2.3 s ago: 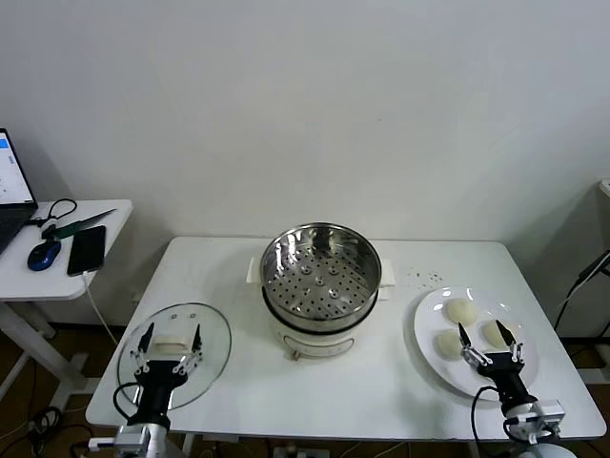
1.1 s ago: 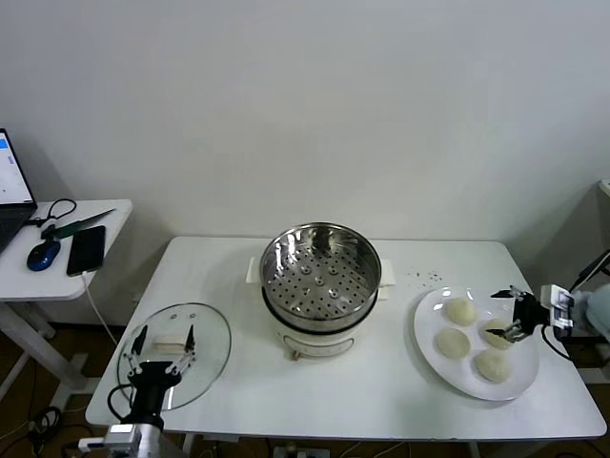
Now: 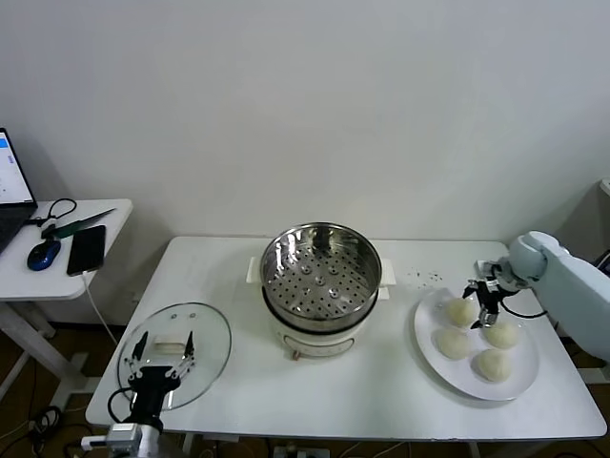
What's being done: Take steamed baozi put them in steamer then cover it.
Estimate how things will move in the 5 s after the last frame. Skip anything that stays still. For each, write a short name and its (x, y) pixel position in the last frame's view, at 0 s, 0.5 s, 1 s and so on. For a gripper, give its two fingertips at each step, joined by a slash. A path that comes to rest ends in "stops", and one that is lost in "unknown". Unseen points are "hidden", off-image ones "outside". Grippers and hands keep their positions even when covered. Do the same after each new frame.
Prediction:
white baozi: (461, 311) (461, 311) (445, 289) (419, 251) (389, 224) (345, 235) (325, 249) (323, 256) stops
robot's left gripper: (147, 333)/(190, 332) (148, 337)/(191, 336) (148, 339)/(191, 339) (151, 340)/(194, 340) (150, 344)/(193, 344) (149, 343)/(193, 344) (148, 347)/(192, 347) (150, 349)/(193, 349) (154, 347)/(197, 348) (153, 346)/(196, 346) (150, 343)/(195, 342)
robot's right gripper: (463, 300)/(470, 330) (461, 302)/(468, 328) (460, 294)/(468, 317) (424, 240)/(440, 261) (357, 209)/(383, 221) (317, 231)/(344, 233) (310, 252)/(336, 252) (306, 254)/(339, 253) (320, 231)/(355, 234) (385, 221)/(409, 250) (440, 293)/(450, 327)

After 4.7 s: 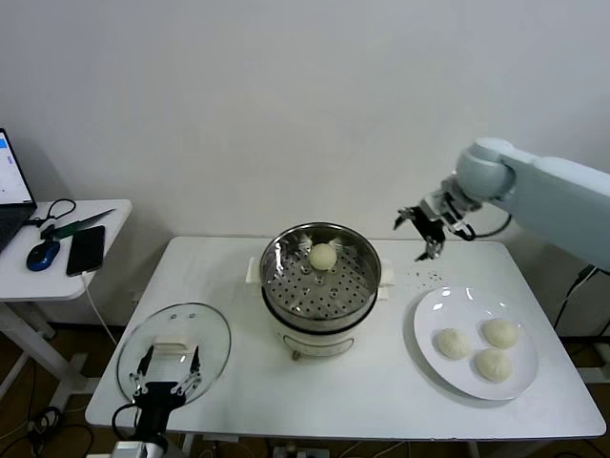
white baozi: (453, 343) (453, 343) (453, 343) (453, 343) (445, 333) (400, 287) (354, 242) (323, 241) (303, 268) (295, 281) (295, 281)
robot's left gripper: (152, 347)/(196, 346) (152, 343)/(196, 343) (150, 349)/(194, 348) (150, 349)/(194, 348) (149, 351)/(194, 350) (150, 353)/(195, 352) (153, 351)/(198, 351) (148, 348)/(193, 347) (144, 352)/(189, 350) (144, 355)/(189, 353) (142, 358)/(188, 356)
robot's right gripper: (412, 246)/(428, 279) (451, 313)/(459, 347) (457, 327)/(464, 361) (454, 332)/(460, 363) (455, 322)/(461, 350) (425, 243)/(428, 270) (355, 211)/(359, 237) (309, 242)/(315, 268) (296, 266)/(302, 291) (299, 260)/(307, 291) (359, 239)/(370, 270)

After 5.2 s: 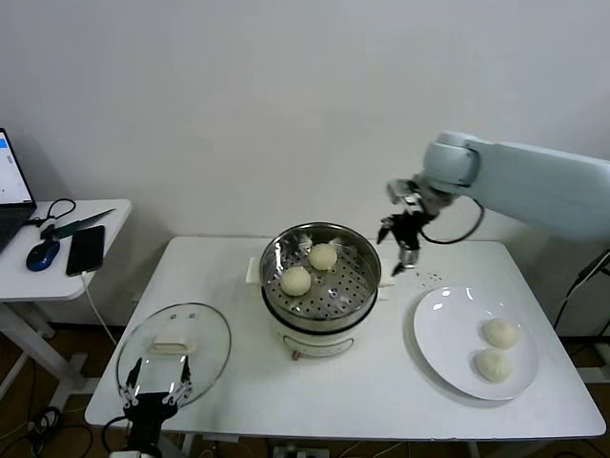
white baozi: (494, 364) (494, 364) (494, 364) (494, 364) (488, 353) (479, 335) (431, 254) (370, 248) (331, 287) (322, 304) (322, 304)
robot's right gripper: (395, 252)/(408, 285) (463, 316)/(477, 352) (489, 343)/(505, 380) (490, 347)/(506, 382) (487, 350)/(501, 380) (469, 316)/(486, 342) (414, 240)/(440, 258) (346, 245)/(376, 252) (313, 291)/(344, 291) (306, 305)/(341, 303) (313, 274)/(350, 278)

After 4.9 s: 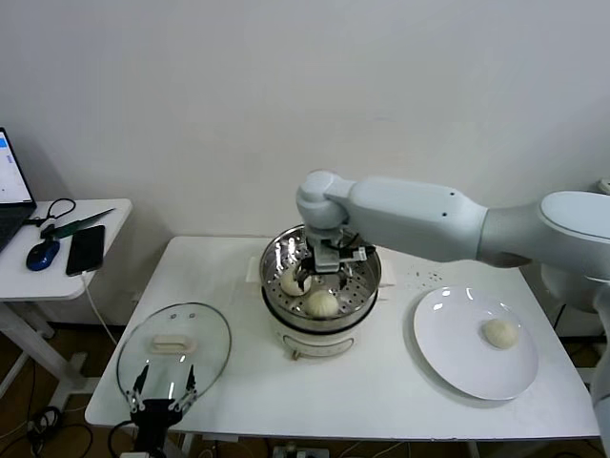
white baozi: (499, 333) (499, 333) (499, 333) (499, 333) (499, 333) (499, 333) (499, 331) (450, 280) (401, 238) (359, 241) (349, 267)
robot's left gripper: (148, 366)/(192, 365) (153, 359)/(196, 359) (150, 358)/(194, 359) (151, 359)/(195, 360) (153, 363)/(197, 364) (153, 365)/(196, 366) (154, 365)/(198, 366) (167, 360)/(210, 362) (186, 352)/(228, 355) (192, 347)/(234, 352) (190, 345)/(231, 350)
robot's right gripper: (306, 285)/(344, 287) (360, 231)/(389, 254) (447, 254)/(460, 286) (491, 299)/(500, 332) (505, 317)/(515, 350) (499, 318)/(508, 350) (498, 321)/(506, 347) (465, 278)/(470, 303) (400, 223)/(403, 248) (358, 229)/(362, 254) (352, 259)/(357, 283)

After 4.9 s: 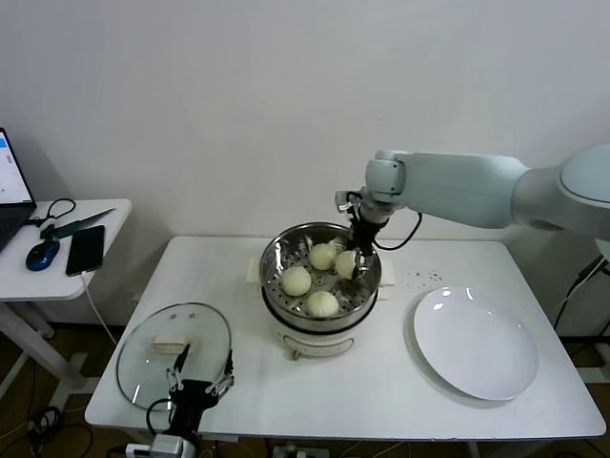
white baozi: (349, 264) (348, 277) stops
robot's left gripper: (189, 345)/(231, 350) (190, 344)/(231, 349) (187, 344)/(228, 349) (177, 343)/(219, 347) (169, 337)/(213, 342) (158, 327)/(201, 339) (162, 316)/(182, 340) (168, 330)/(175, 355) (161, 323)/(168, 346) (167, 311)/(175, 332) (170, 318)/(174, 328)
robot's right gripper: (352, 255)/(357, 279) (351, 261)/(357, 290) (352, 241)/(358, 272) (351, 214)/(350, 248) (367, 193)/(349, 224) (411, 205)/(383, 226) (459, 244)/(425, 258) (470, 270)/(435, 282) (469, 281)/(435, 293) (467, 288)/(433, 300) (463, 289)/(430, 302)

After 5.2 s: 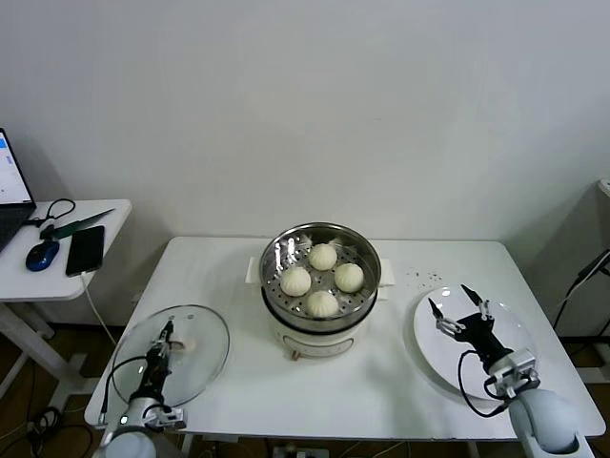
glass lid with white handle: (171, 357) (167, 346) (175, 317) (195, 288) (259, 268) (304, 264) (318, 266) (319, 269) stops
robot's left gripper: (170, 320)/(172, 325) (165, 313)/(167, 315) (143, 283)/(144, 285) (183, 249)/(185, 252) (250, 226)/(251, 229) (302, 223)/(303, 225) (321, 227)/(321, 230) (320, 230)/(320, 233) (320, 231)/(320, 234) (324, 234)/(324, 236) (323, 235)/(323, 238)
robot's right gripper: (461, 289)/(428, 302) (461, 292)/(428, 305) (464, 288)/(431, 301) (467, 282)/(434, 295) (473, 283)/(439, 295) (476, 285)/(442, 298) (478, 285)/(444, 297) (475, 285)/(441, 298) (473, 285)/(440, 298) stops

